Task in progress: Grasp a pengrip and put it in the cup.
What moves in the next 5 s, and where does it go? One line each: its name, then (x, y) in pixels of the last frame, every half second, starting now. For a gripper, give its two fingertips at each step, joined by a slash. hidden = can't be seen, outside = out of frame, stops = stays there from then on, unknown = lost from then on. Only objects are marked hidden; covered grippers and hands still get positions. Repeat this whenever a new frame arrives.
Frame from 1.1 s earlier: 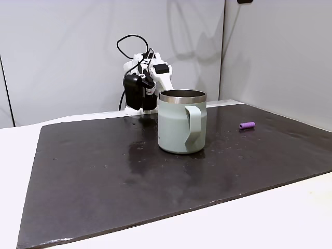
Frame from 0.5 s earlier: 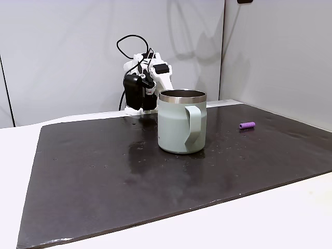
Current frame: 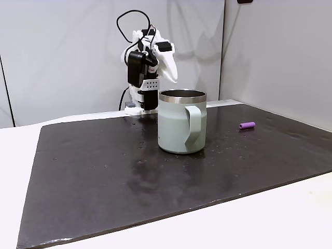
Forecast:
purple pen grip: (247, 126) (247, 126) (247, 126) (247, 126) (247, 126) (247, 125) (246, 125) (248, 106) (254, 60) (220, 52) (184, 54)
white robot gripper: (176, 80)/(174, 82) (201, 83)/(199, 86) (226, 86)/(223, 89) (249, 91)/(244, 94) (263, 105)/(247, 105) (261, 116)/(244, 114) (251, 122)/(242, 120) (248, 108)/(244, 107) (256, 60)/(251, 65) (220, 53)/(216, 57) (182, 54)/(178, 58)

